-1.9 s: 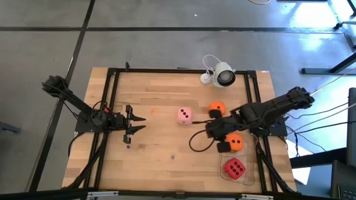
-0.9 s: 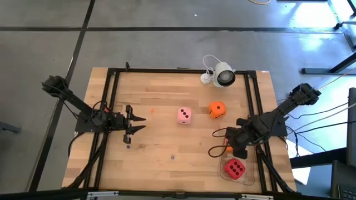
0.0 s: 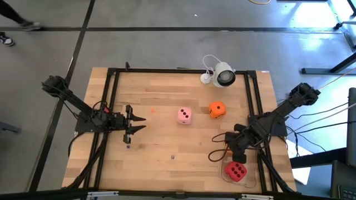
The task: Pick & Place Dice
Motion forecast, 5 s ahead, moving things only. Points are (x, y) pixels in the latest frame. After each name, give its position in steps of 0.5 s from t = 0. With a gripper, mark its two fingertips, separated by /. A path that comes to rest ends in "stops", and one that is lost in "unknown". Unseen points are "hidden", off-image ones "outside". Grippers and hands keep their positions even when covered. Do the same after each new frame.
robot's right gripper: (233, 150)/(233, 147) (232, 151)/(232, 147) (229, 156)/(228, 152) (216, 157)/(214, 152) (211, 152)/(209, 147) (213, 132)/(211, 127) (218, 122)/(215, 118) (204, 103)/(203, 100) (200, 92)/(200, 90) (200, 95)/(200, 93) (194, 96)/(194, 94)

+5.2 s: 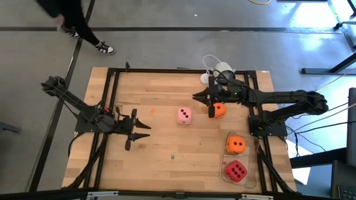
robot's left gripper: (151, 129)/(151, 135) (152, 130)/(151, 136) (158, 133)/(157, 139) (162, 137)/(161, 143) (162, 137)/(162, 143) (163, 135)/(162, 141) (163, 137)/(162, 143) (162, 141)/(161, 147) (155, 127)/(157, 132) (150, 122)/(152, 127) (147, 122)/(149, 126)
robot's right gripper: (192, 98)/(192, 96) (193, 108)/(193, 106) (193, 118)/(192, 116) (194, 123)/(193, 121) (193, 119)/(192, 117) stops

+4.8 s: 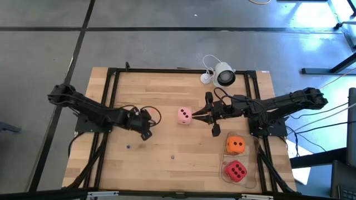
small yellow die: hidden hidden hidden hidden hidden hidden hidden hidden (186, 132) (200, 136) (217, 142)
robot's left gripper: (148, 122)/(150, 126) (147, 121)/(150, 125) (148, 122)/(150, 126) (148, 121)/(149, 125) (147, 124)/(149, 128) (147, 124)/(148, 126) (150, 126)/(151, 127) (173, 134)/(173, 135) (186, 131)/(186, 132) (198, 135)/(198, 136) (218, 142)/(218, 143)
robot's right gripper: (192, 117)/(192, 115) (192, 117)/(192, 115) (192, 117)/(192, 115) (192, 117)/(192, 115) (192, 118)/(192, 115) (192, 118)/(192, 115) (200, 108)/(200, 106) (213, 90)/(214, 87) (218, 82)/(218, 80) stops

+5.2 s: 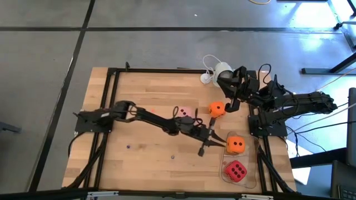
small yellow die: (225, 144) (235, 145) (241, 138) (240, 142) (238, 144) hidden hidden hidden hidden hidden hidden
robot's left gripper: (226, 144)/(225, 145) (236, 145)/(236, 147) (242, 137)/(242, 139) (241, 142)/(241, 143) (238, 143)/(238, 147) (236, 143)/(235, 149) (237, 151)/(236, 157) (236, 157)/(234, 163) (230, 162)/(227, 168) (203, 139)/(202, 146) (170, 124)/(170, 130)
robot's right gripper: (217, 80)/(218, 78) (216, 82)/(216, 79) (236, 87)/(235, 84) (239, 89)/(238, 86) (237, 90)/(236, 88) (237, 90)/(236, 88) (237, 90)/(236, 88) (228, 100)/(227, 98) (226, 105)/(225, 102) (215, 112)/(214, 109) (196, 118)/(196, 116)

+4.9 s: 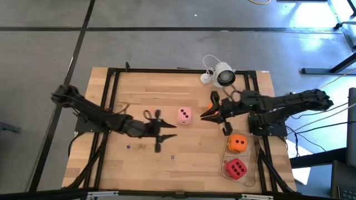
robot's left gripper: (177, 127)/(177, 134) (159, 116)/(160, 123) (148, 102)/(152, 107) (149, 100)/(152, 104) (151, 101)/(153, 105) (155, 105)/(156, 110) stops
robot's right gripper: (201, 119)/(200, 117) (189, 113)/(189, 111) stops

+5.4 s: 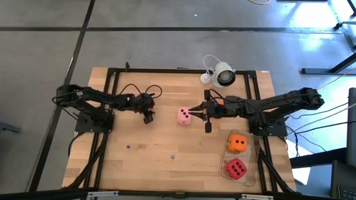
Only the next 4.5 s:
small orange die: (152, 111) (152, 111) (152, 111) (152, 110) (152, 110) (156, 113) (166, 120) (180, 126) (201, 134) (229, 144)
robot's left gripper: (152, 107)/(154, 112) (152, 108)/(154, 113) (151, 109)/(152, 114) (151, 109)/(152, 114) (151, 111)/(151, 112) (156, 112)/(156, 113) (167, 118)/(168, 119) (182, 125)/(182, 126) (202, 134)/(202, 135) (229, 144)/(229, 145)
robot's right gripper: (188, 113)/(188, 110) (188, 113)/(188, 110) (188, 113)/(188, 110) (188, 113)/(188, 110) (188, 113)/(188, 110) (196, 98)/(196, 96) (207, 90)/(207, 88) (214, 83)/(214, 81) (221, 82)/(221, 80) (253, 71)/(253, 69)

